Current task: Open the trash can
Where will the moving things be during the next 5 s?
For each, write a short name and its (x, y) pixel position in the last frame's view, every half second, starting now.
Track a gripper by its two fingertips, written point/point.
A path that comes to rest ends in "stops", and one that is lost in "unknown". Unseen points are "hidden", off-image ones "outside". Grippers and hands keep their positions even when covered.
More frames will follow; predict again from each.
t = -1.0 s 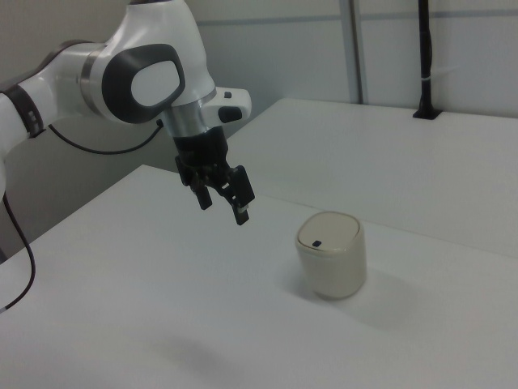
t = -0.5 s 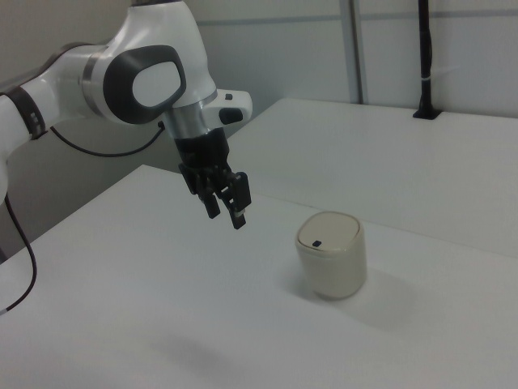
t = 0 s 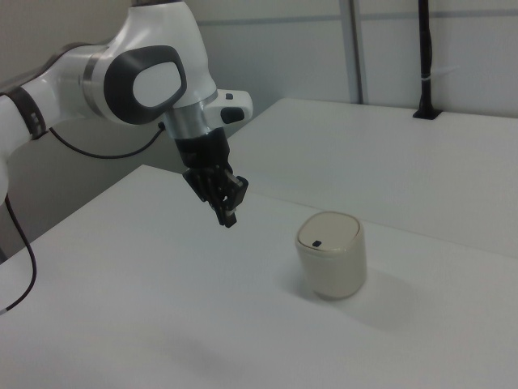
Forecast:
cream trash can lid: (329, 231) (329, 231) (329, 231) (329, 231) (329, 231) (329, 231) (330, 224) (333, 208) (335, 199) stops
gripper: (233, 225)/(227, 222) (246, 223)/(246, 223) (270, 213)/(269, 213) (302, 220)/(302, 220) (315, 230)/(315, 230) (325, 238)/(325, 238) (326, 240)/(326, 240) (319, 213)/(319, 213) (257, 206)/(256, 205) (210, 208)/(196, 203) (226, 210)/(194, 200)

